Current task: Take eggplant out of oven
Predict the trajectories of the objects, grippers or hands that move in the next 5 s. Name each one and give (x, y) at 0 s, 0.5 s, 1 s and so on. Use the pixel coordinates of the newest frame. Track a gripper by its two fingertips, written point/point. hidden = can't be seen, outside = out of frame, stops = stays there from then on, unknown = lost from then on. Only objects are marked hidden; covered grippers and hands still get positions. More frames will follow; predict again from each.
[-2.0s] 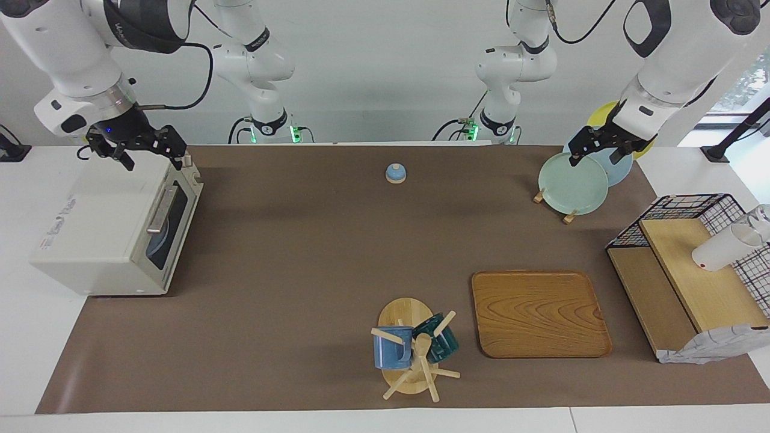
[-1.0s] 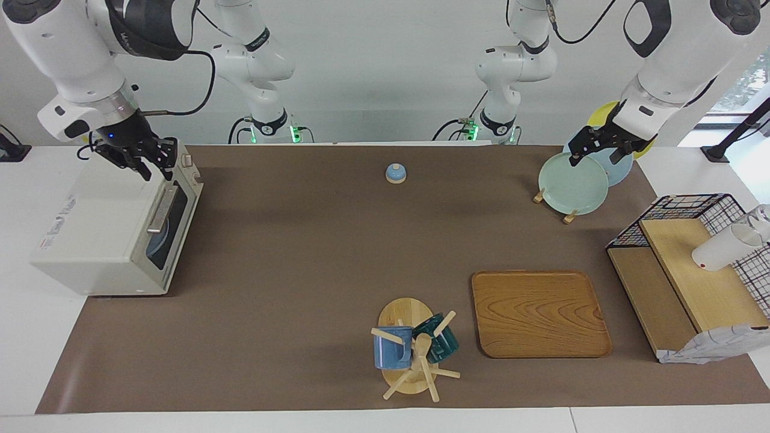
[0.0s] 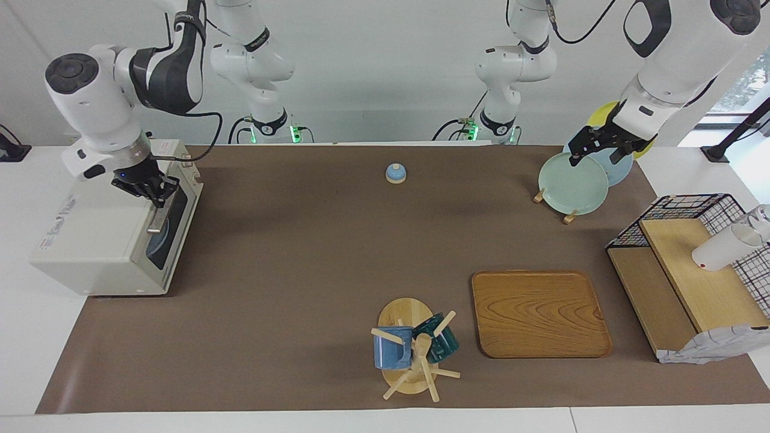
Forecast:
toaster oven door: (170, 225) (174, 225) (188, 230) (209, 243) stops
light blue plate: (147, 233) (147, 233) (150, 234) (166, 236) (168, 237) (168, 237) (168, 237) (182, 236) (247, 229) (331, 231) (388, 232)
dark purple eggplant: hidden hidden (144, 232) (156, 237) (158, 237) (158, 237) (158, 237) (171, 236) (236, 229) (320, 229) (379, 229)
robot's left gripper: (576, 162)/(614, 159) (576, 162)/(614, 159) (576, 162)/(614, 159) (576, 162)/(614, 159) (576, 162)/(614, 159) (576, 162)/(614, 159) (576, 162)/(614, 159) (575, 162)/(613, 159) (573, 163)/(610, 160) (560, 164)/(596, 161) (552, 165)/(585, 162)
robot's right gripper: (166, 210)/(167, 210) (183, 214)/(183, 214) (226, 233)/(226, 233) (243, 251)/(244, 251) (222, 238)/(232, 239) (198, 235)/(216, 236) (190, 233)/(206, 234) (205, 235)/(207, 235) (278, 222)/(279, 222) (382, 231)/(382, 231) (425, 229)/(426, 229)

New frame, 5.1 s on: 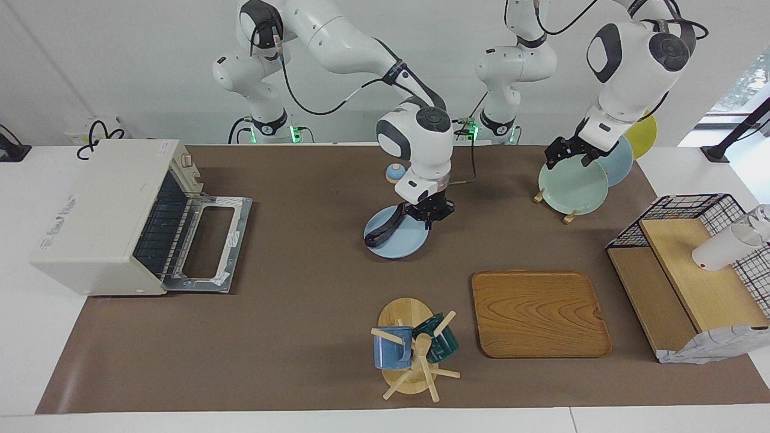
toaster oven door: (209, 244) (209, 244) (209, 244) (209, 244) (207, 242) (200, 236) (173, 225) stops
dark purple eggplant: (386, 229) (388, 232) (391, 238) (392, 241) (392, 241) (392, 241) (392, 241) (390, 241) (406, 243) (476, 256) (544, 284)
robot's left gripper: (552, 167)/(585, 164) (552, 178)/(582, 173) (525, 187)/(557, 187) (439, 190)/(471, 196) (389, 195)/(419, 205) (364, 223)/(394, 235) (375, 233)/(402, 247) (381, 239)/(397, 248) (398, 239)/(406, 242) (470, 249)/(479, 251) (541, 293)/(550, 292)
robot's right gripper: (427, 229)/(428, 229) (399, 245)/(419, 245) (297, 245)/(298, 245) (254, 241)/(254, 241) (244, 242)/(244, 242) (228, 231)/(228, 231) (175, 209)/(176, 209) (151, 182)/(169, 181) (137, 175)/(182, 172) (139, 169)/(184, 168) (142, 169)/(187, 168)

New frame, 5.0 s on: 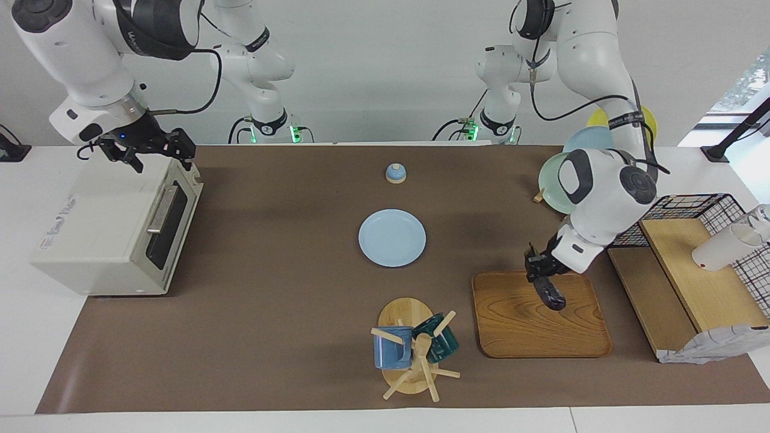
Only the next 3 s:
dark purple eggplant: (544, 284) (553, 306) stops
robot's left gripper: (541, 293)/(550, 292) (547, 302)/(567, 300) (565, 278)/(598, 274) (586, 191)/(623, 187) (573, 166)/(609, 162) stops

